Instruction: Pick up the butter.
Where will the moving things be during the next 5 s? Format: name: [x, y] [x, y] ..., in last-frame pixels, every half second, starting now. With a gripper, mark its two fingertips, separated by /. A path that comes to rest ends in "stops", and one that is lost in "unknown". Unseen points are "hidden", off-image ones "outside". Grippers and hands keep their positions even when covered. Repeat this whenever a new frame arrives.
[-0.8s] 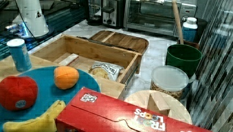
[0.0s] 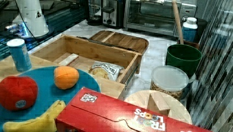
black robot gripper: outside outside [98, 13]/[103, 20] [84, 19]/[97, 25] [71, 24]/[90, 31] [59, 33]/[85, 39] [58, 42]/[83, 48] [58, 51]/[81, 57] [59, 61]/[79, 66] [62, 62]/[75, 66] [63, 60]/[72, 64]

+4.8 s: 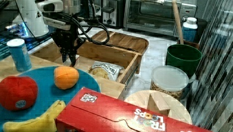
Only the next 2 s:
white and red butter box: [69, 62] [66, 58] [67, 51] [74, 39] [82, 27]
black robot gripper: [64, 62]/[73, 66] [61, 57]/[70, 61] [63, 49]/[72, 53] [73, 36]/[80, 41] [82, 24]/[88, 29]

